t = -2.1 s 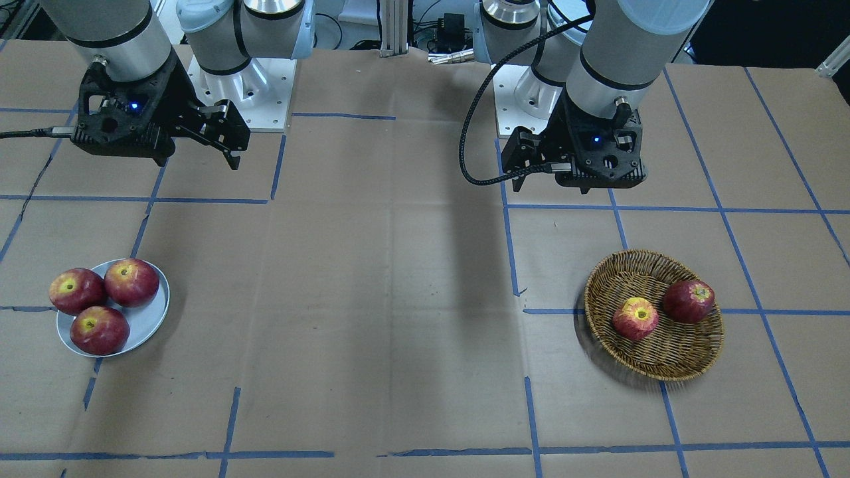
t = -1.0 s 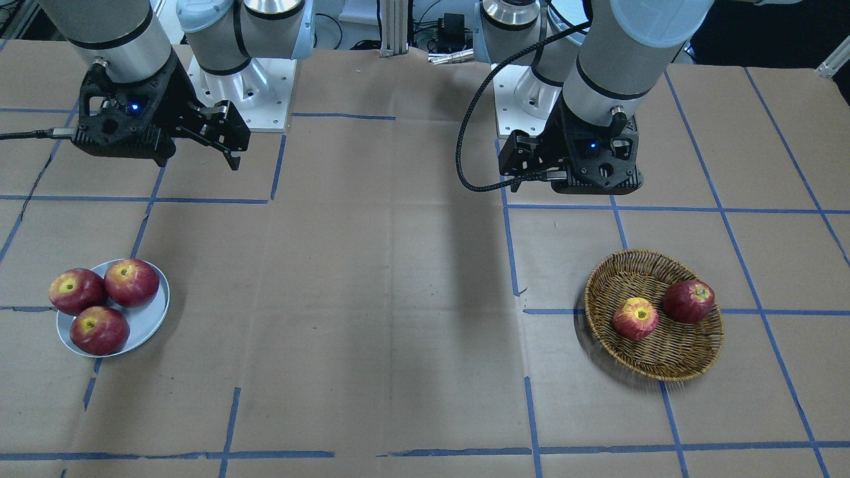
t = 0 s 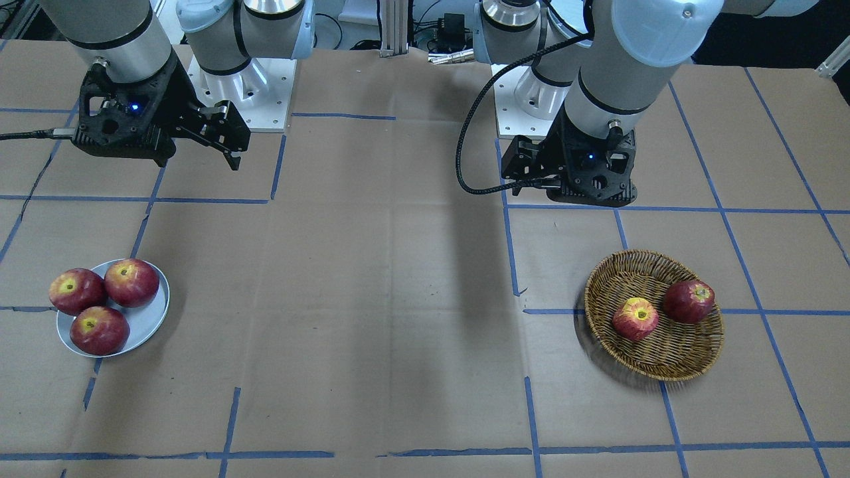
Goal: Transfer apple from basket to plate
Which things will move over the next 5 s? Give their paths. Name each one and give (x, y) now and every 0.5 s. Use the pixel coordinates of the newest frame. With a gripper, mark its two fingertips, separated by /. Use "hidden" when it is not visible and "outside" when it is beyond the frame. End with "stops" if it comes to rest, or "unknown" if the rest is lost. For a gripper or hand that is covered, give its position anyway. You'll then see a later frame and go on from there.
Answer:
red-yellow apple: (635, 319) (635, 319) (635, 319) (635, 319) (635, 319) (635, 319) (637, 319) (606, 308) (531, 283) (475, 276) (437, 288)
robot's left gripper: (581, 204)/(521, 194) (616, 265)/(561, 238) (651, 324)/(606, 286) (671, 345)/(630, 307) (663, 334)/(624, 299) (657, 332)/(620, 298) (651, 333)/(620, 304) (650, 317)/(625, 297) (543, 278)/(514, 265) (451, 273)/(423, 266) (414, 295)/(386, 289)

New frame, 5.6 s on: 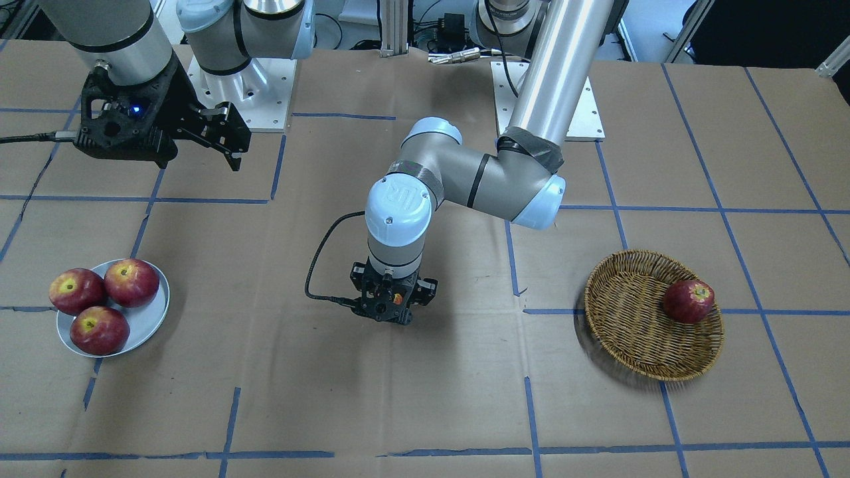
robot's left gripper: (406, 304)/(379, 298) (412, 305)/(372, 296) (431, 291)/(380, 281) (574, 240)/(511, 227) (632, 150)/(566, 140) (616, 134)/(553, 122) (608, 147)/(546, 135) (600, 167)/(537, 154) (601, 163)/(537, 151) (603, 160)/(538, 148) (605, 157)/(540, 145)
robot's right gripper: (236, 166)/(170, 164) (236, 166)/(170, 164) (237, 166)/(170, 164) (237, 168)/(171, 166) (271, 190)/(204, 191) (376, 236)/(312, 235) (418, 279)/(361, 277) (415, 300)/(363, 298) (408, 304)/(359, 303) (411, 305)/(363, 304) (407, 305)/(376, 304)

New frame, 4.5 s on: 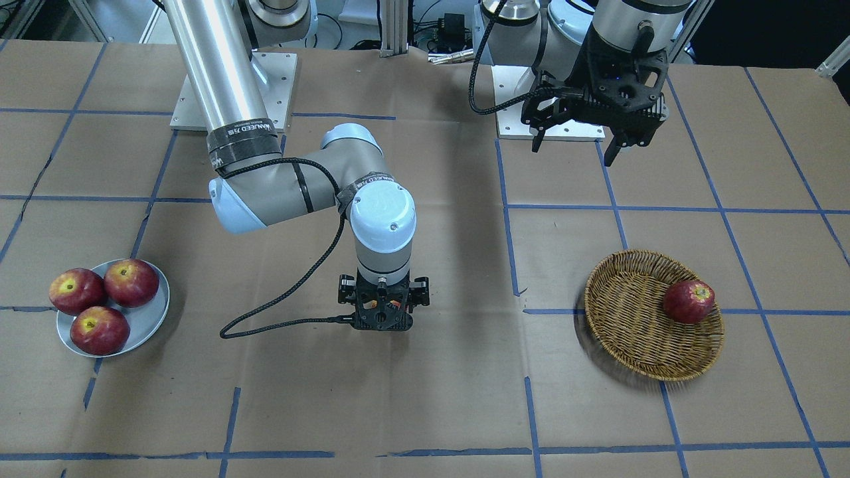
red-yellow apple: (388, 303) hidden hidden hidden hidden (68, 279) (70, 281) (75, 285) (80, 289) stops
robot's right gripper: (411, 305)/(363, 304) (406, 305)/(377, 304) (402, 308)/(371, 308) (292, 292)/(256, 293) (144, 273)/(107, 277) (94, 277)/(59, 283) (97, 283)/(63, 289) (104, 283)/(59, 292) (89, 278)/(24, 290) (105, 245)/(33, 257) (208, 177)/(139, 182)

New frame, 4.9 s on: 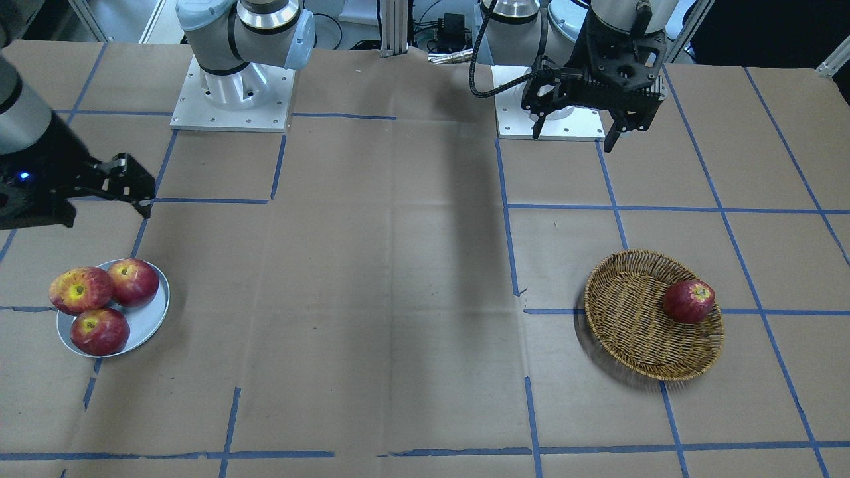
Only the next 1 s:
robot's right gripper: (198, 184)/(128, 189) (234, 156)/(166, 159) (236, 152)/(170, 154)

